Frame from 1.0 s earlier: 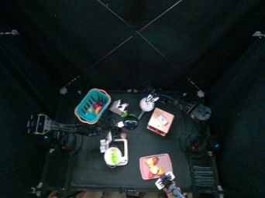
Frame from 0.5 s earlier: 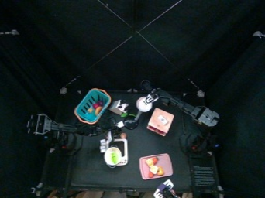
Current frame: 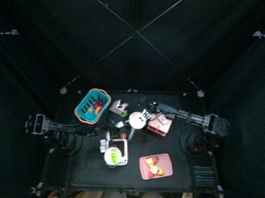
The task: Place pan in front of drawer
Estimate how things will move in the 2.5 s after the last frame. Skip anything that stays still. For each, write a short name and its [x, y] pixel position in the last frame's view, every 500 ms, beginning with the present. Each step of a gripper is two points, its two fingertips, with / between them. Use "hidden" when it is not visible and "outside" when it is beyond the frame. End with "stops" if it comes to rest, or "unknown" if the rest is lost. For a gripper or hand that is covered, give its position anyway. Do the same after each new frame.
small white pan with grey handle: [137, 122] [142, 134] [143, 138] [144, 143] stops
robot's right gripper: [141, 114]/[142, 113] [148, 129]/[149, 128] [151, 136]/[152, 135] [152, 140]/[154, 139] [150, 140]/[152, 140] [147, 141]/[153, 139]

